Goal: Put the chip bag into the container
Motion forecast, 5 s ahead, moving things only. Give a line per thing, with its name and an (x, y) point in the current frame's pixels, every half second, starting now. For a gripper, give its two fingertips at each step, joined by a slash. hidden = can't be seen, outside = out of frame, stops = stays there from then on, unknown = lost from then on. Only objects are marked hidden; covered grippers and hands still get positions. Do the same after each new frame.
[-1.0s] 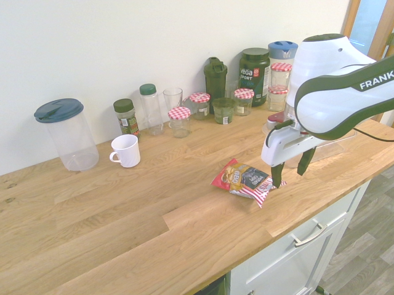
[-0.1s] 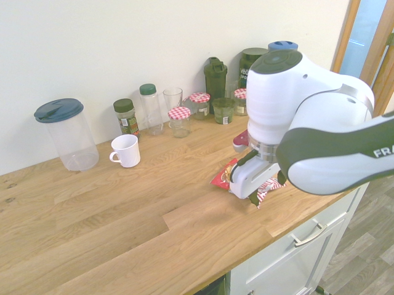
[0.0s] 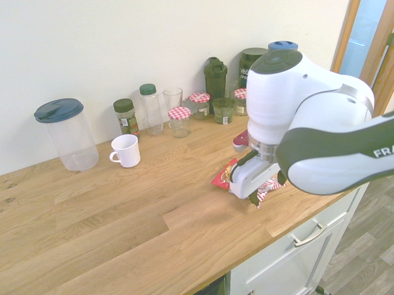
BBQ potato chip bag: (246, 181) (246, 181) (241, 178) (238, 178) (237, 175) (254, 153) (270, 131) (292, 115) (306, 119) (311, 126) (308, 133)
white robot gripper with dark fingers: (257, 205)/(283, 184) (249, 211)/(273, 190) (246, 206)/(269, 186) (250, 200)/(264, 188) (257, 190)/(262, 186) (277, 163)/(282, 159) (296, 135)/(302, 131) (320, 117)/(325, 112) (334, 121)/(339, 116) (337, 129)/(343, 124) (334, 135)/(340, 130)

